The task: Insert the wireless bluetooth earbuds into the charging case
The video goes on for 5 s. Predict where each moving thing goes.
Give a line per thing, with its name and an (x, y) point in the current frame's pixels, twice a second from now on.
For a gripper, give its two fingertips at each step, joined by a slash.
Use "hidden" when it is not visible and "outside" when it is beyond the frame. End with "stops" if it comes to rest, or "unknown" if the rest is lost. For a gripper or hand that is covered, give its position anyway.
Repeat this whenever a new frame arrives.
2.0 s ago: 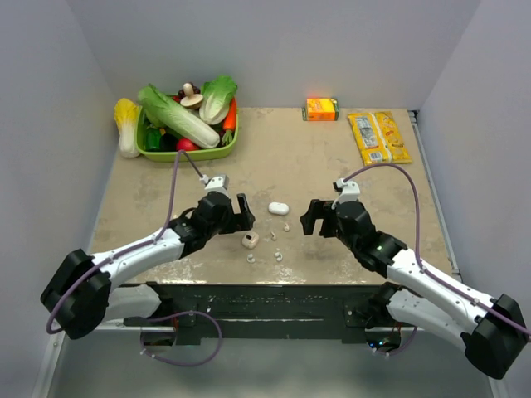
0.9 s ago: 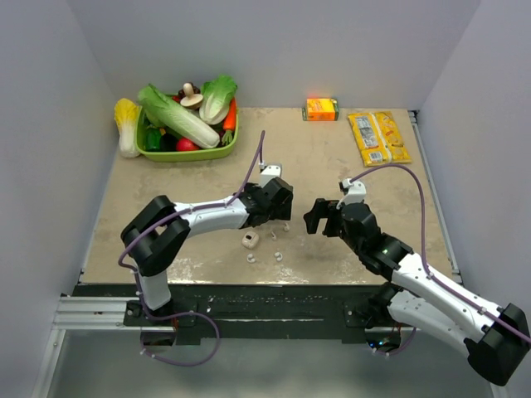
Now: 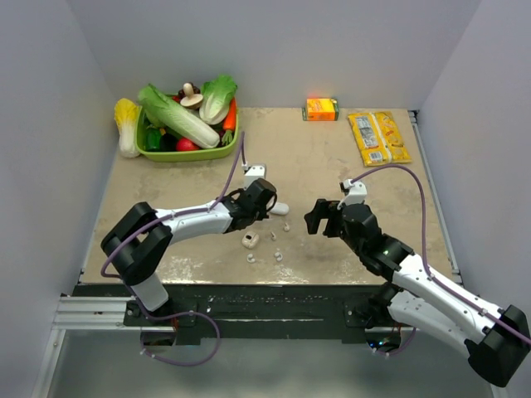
robot's left gripper: (259, 208)/(259, 208) (265, 213)/(265, 213) (271, 211)/(271, 211) (274, 200)/(274, 200) (280, 187)/(280, 187) (294, 207)/(294, 207) (295, 216)/(295, 216) (286, 214)/(286, 214) (269, 203)/(269, 203) (251, 197)/(275, 204) (272, 190)/(291, 208)

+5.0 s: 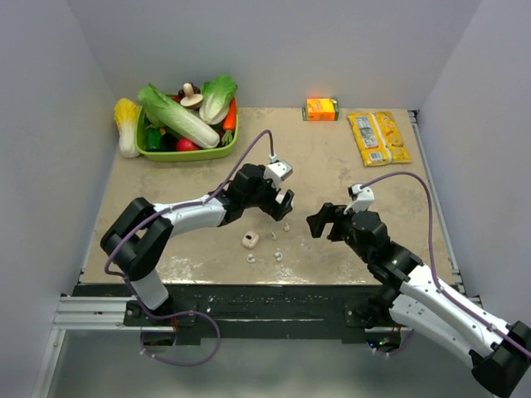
white oval charging case: (284, 202) (284, 202) (284, 202) (284, 202) hidden hidden hidden hidden hidden (265, 236) (267, 232)
robot's left gripper: (272, 191)/(291, 208) (270, 195)/(291, 207) (274, 200)/(297, 213) (271, 199)/(294, 211) (273, 199)/(296, 208) (272, 199)/(295, 209) (276, 200)/(294, 209) (267, 201)/(285, 210) (256, 230)/(269, 246) (262, 226)/(274, 246) (267, 221)/(278, 243)
robot's right gripper: (308, 218)/(333, 216) (308, 218)/(332, 217) (307, 218)/(332, 217) (307, 218)/(332, 217) (308, 218)/(332, 217) (308, 218)/(332, 217) (308, 218)/(332, 217) (309, 210)/(334, 209) (294, 211)/(317, 204) (271, 231)/(292, 220) (268, 234)/(289, 222)

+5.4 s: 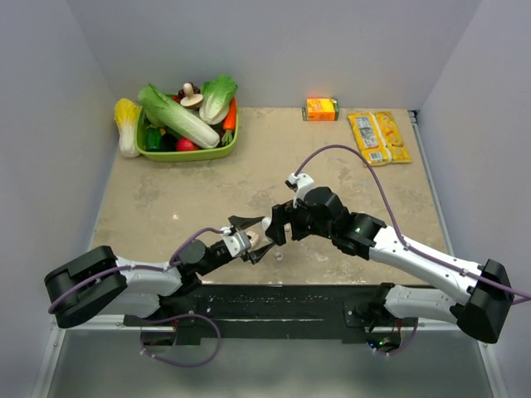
white oval charging case: (269, 229) (268, 228) (268, 229) (268, 228) (268, 228) (267, 228) (268, 227) (270, 228) (273, 226) (276, 215) (276, 216)
robot's left gripper: (266, 219)/(278, 241) (265, 218)/(277, 239) (264, 218)/(276, 240) (264, 218)/(276, 240) (264, 218)/(276, 240) (264, 218)/(276, 240) (263, 216)/(276, 238) (263, 212)/(280, 241) (262, 210)/(281, 238) (253, 204)/(275, 225) (263, 207)/(282, 234)
robot's right gripper: (268, 231)/(289, 220) (270, 226)/(292, 216) (271, 222)/(294, 213) (275, 222)/(298, 213) (263, 231)/(280, 222) (265, 229)/(271, 226) (266, 227)/(270, 225) (268, 229)/(273, 225) (269, 229)/(274, 226) (274, 211)/(279, 207) (274, 217)/(279, 213)

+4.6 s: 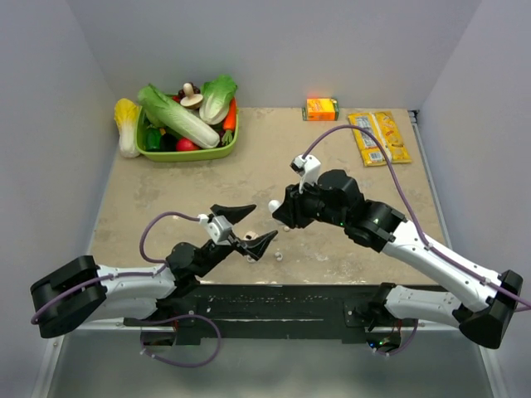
white oval charging case: (277, 211) (275, 217) (273, 221) (273, 222) stops
robot's left gripper: (257, 206)/(277, 230) (265, 208)/(284, 234) (268, 210)/(286, 237) (270, 211)/(285, 233) (272, 209)/(288, 232) (272, 209)/(288, 231) (272, 210)/(287, 231) (275, 213)/(288, 235) (273, 215)/(286, 237) stops
robot's right gripper: (275, 213)/(280, 210) (272, 219)/(278, 215) (271, 222)/(276, 219) (271, 223)/(276, 220) (271, 224)/(276, 220) (271, 222)/(277, 219) (271, 223)/(277, 219) (267, 223)/(284, 214) (271, 219)/(288, 210) stops

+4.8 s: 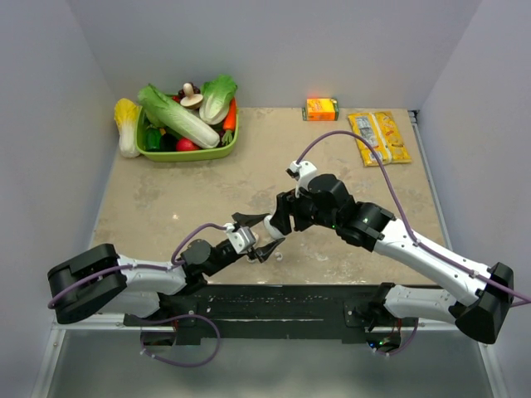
white oval charging case: (274, 226) (275, 226) (271, 228) (270, 230) (270, 230) (270, 230) (286, 214) (287, 217) (287, 232) (286, 235) (283, 238)
robot's left gripper: (271, 215)/(285, 237) (269, 215)/(283, 237) (267, 216)/(281, 237) (265, 218)/(279, 240) (265, 218)/(279, 240) (265, 218)/(279, 239) (270, 208)/(290, 232) (275, 217)/(290, 242) (284, 226)/(287, 254) (286, 229)/(289, 254) (287, 230)/(290, 252)
robot's right gripper: (272, 220)/(289, 211) (279, 215)/(296, 207) (273, 219)/(285, 212) (274, 220)/(282, 216) (272, 222)/(277, 219) (274, 222)/(275, 222) (291, 205)/(292, 205) (294, 207)/(294, 207) (291, 223)/(291, 222) (290, 224)/(290, 224) (286, 228)/(286, 227)

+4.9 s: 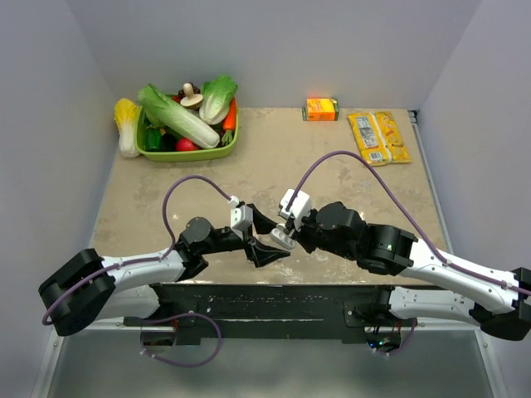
white oval charging case: (283, 237) (282, 240) (282, 240) (281, 239) (277, 239) (257, 232) (242, 225) (236, 221) stops
robot's left gripper: (287, 230)/(290, 252) (289, 241)/(290, 249) (289, 237)/(290, 251) (291, 241)/(291, 249) (288, 241)/(289, 249) (270, 241)/(271, 249) (246, 221)/(249, 229) stops
robot's right gripper: (286, 227)/(286, 227) (285, 229)/(286, 229) (284, 230)/(285, 230) (284, 230)/(284, 229) (279, 232)/(285, 223) (290, 207)/(309, 196) (285, 237)/(293, 233) (273, 253)/(283, 247) (278, 252)/(287, 247) (280, 254)/(288, 250) (273, 256)/(281, 251)

